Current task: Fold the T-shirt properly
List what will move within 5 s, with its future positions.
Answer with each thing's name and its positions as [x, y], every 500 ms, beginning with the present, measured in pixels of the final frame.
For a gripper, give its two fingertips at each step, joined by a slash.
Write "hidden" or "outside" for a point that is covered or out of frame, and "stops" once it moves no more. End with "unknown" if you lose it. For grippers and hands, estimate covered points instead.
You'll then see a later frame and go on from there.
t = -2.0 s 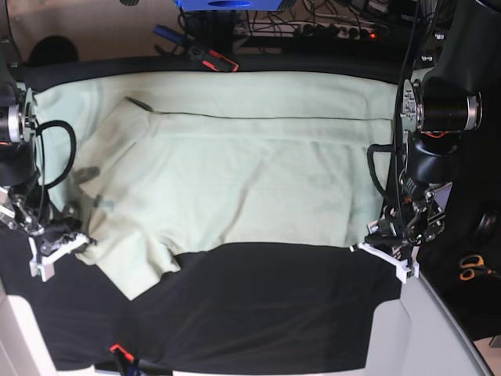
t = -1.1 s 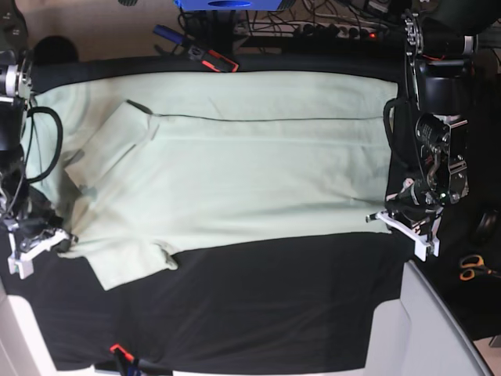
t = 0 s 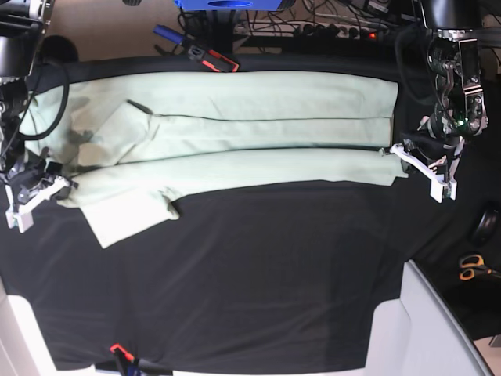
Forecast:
pale green T-shirt: [202, 138] [202, 135] [202, 134] [202, 134] [202, 134] [202, 134] [202, 133] [203, 132] [204, 130] stops
robot's left gripper: [404, 164]/[403, 164] [403, 154]/[403, 154] [403, 154]/[402, 154] [404, 148]/[397, 149] [450, 153]/[432, 159] [460, 136]/[442, 142] [461, 135]/[443, 142] [465, 134]/[448, 140] [466, 136]/[448, 143] [471, 142]/[453, 149] [469, 137]/[452, 144]
robot's right gripper: [67, 192]/[66, 192] [63, 173]/[62, 173] [67, 170]/[59, 166] [58, 225]/[39, 215] [106, 235]/[77, 224] [116, 226]/[93, 220] [110, 223]/[109, 223] [92, 206]/[91, 206] [96, 159]/[95, 158] [97, 124]/[96, 124] [107, 107]/[106, 107]

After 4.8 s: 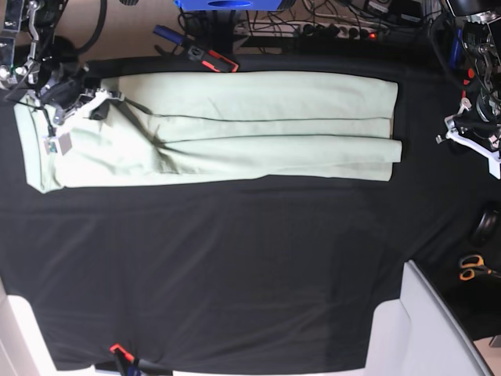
robot's left gripper: [468, 138]/[451, 144] [469, 137]/[452, 144] [469, 137]/[452, 144] [469, 142]/[451, 148] [468, 142]/[451, 149] [450, 171]/[433, 181] [418, 159]/[388, 170] [418, 129]/[391, 146] [395, 147]/[367, 161] [362, 147]/[333, 156] [339, 133]/[334, 135]
robot's right gripper: [106, 111]/[105, 111] [109, 106]/[107, 106] [113, 109]/[95, 102] [113, 120]/[113, 120] [100, 97]/[99, 97] [102, 127]/[101, 126] [105, 126]/[105, 126] stops

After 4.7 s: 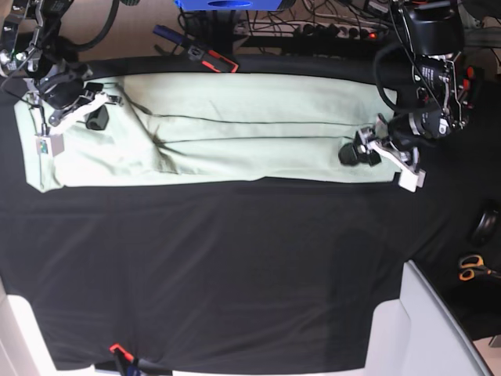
pale green T-shirt: [207, 129] [208, 128] [209, 126] [218, 125] [222, 125] [216, 126] [210, 127] [204, 127] [202, 127] stops
robot's left gripper: [354, 142]/[336, 148] [342, 134]/[340, 134] [358, 135]/[356, 135] [398, 121]/[395, 120] [359, 120]/[356, 119] [337, 123]/[334, 122] [306, 134]/[303, 132] [291, 129]/[288, 127] [273, 125]/[270, 124] [273, 130]/[270, 128] [260, 133]/[245, 119]

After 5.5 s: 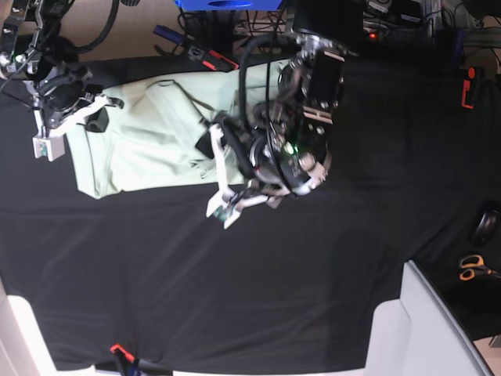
robot's left gripper: [244, 169]/[210, 142] [239, 185]/[204, 160] [436, 158]/[435, 158] outside/[499, 116] outside stops
robot's right gripper: [105, 125]/[105, 125] [108, 114]/[108, 114] [198, 92]/[198, 92] [228, 97]/[201, 101] [234, 89]/[210, 94] [239, 82]/[215, 88] [243, 83]/[223, 91] [232, 83]/[231, 83] [223, 77]/[222, 78] [212, 74]/[211, 74] [198, 83]/[197, 83]

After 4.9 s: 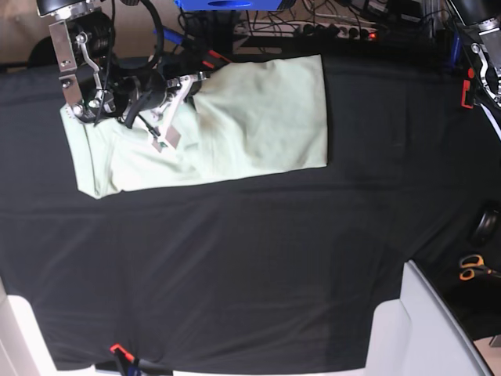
pale green T-shirt: [197, 125] [197, 125] [197, 125] [197, 125] [197, 125] [197, 125] [202, 125] [210, 123] [180, 130] [143, 136] [110, 141]
robot's left gripper: outside outside outside [499, 114]/[499, 114] [483, 109]/[483, 109] stops
robot's right gripper: [197, 81]/[196, 81] [194, 84]/[193, 84] [173, 111]/[160, 110] [75, 161]/[37, 160] [85, 137]/[53, 137] [99, 127]/[68, 130] [142, 126]/[110, 134] [141, 118]/[136, 119] [112, 132]/[108, 133] [64, 141]/[60, 141] [34, 149]/[29, 148]

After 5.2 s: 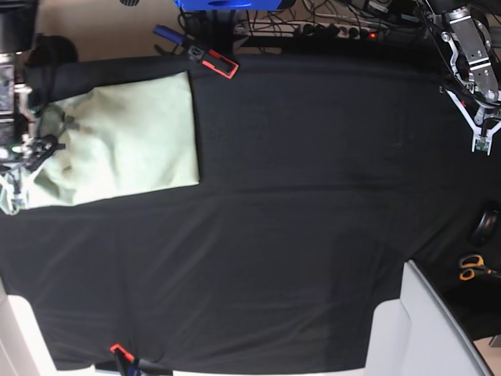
pale green T-shirt: [97, 143] [117, 142] [132, 142] [137, 143] [138, 143] [140, 141] [142, 142] [142, 140] [148, 142] [151, 142] [153, 142]
robot's left gripper: [481, 106]/[481, 106] [481, 106]/[480, 106] [481, 106]/[480, 106] [480, 106]/[480, 106] [477, 104]/[477, 104] [472, 104]/[472, 104] [472, 107]/[472, 107] [472, 107]/[472, 107] [472, 106]/[472, 106] [472, 107]/[472, 107] [403, 102]/[402, 102]
robot's right gripper: [28, 154]/[22, 155] [60, 167]/[55, 169] [95, 147]/[90, 150] [122, 149]/[117, 152] [131, 144]/[125, 147] [133, 139]/[128, 142] [140, 145]/[134, 147] [146, 135]/[131, 141] [188, 130]/[142, 155] [205, 118]/[161, 152] [132, 159]/[81, 172]

